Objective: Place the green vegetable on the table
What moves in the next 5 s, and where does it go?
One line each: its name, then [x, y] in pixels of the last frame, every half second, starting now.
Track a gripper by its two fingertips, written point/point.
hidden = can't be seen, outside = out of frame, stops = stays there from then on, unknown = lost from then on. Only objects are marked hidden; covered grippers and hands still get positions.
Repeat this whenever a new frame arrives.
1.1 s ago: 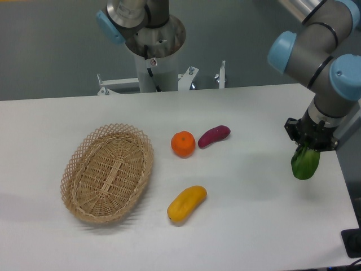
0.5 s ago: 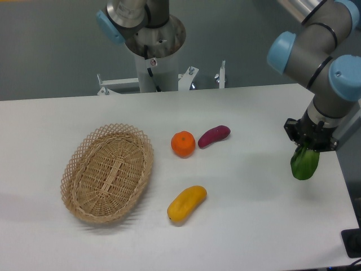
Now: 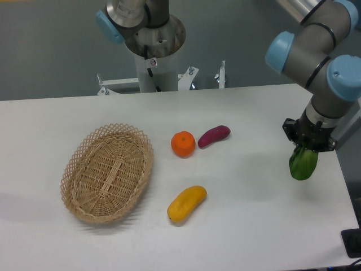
green bok choy: [305, 159] [281, 161] [248, 162] [223, 162] [208, 163] [196, 166] [187, 169] [184, 168] stops
gripper: [300, 151]/[296, 149] [278, 152]/[274, 150] [242, 153]/[239, 151] [218, 155]/[216, 152] [202, 157]/[199, 155] [193, 160]/[189, 155] [200, 171]/[184, 153] [209, 177]/[189, 155] [247, 176]/[221, 156] [289, 165]/[259, 148] [313, 160]/[283, 142]

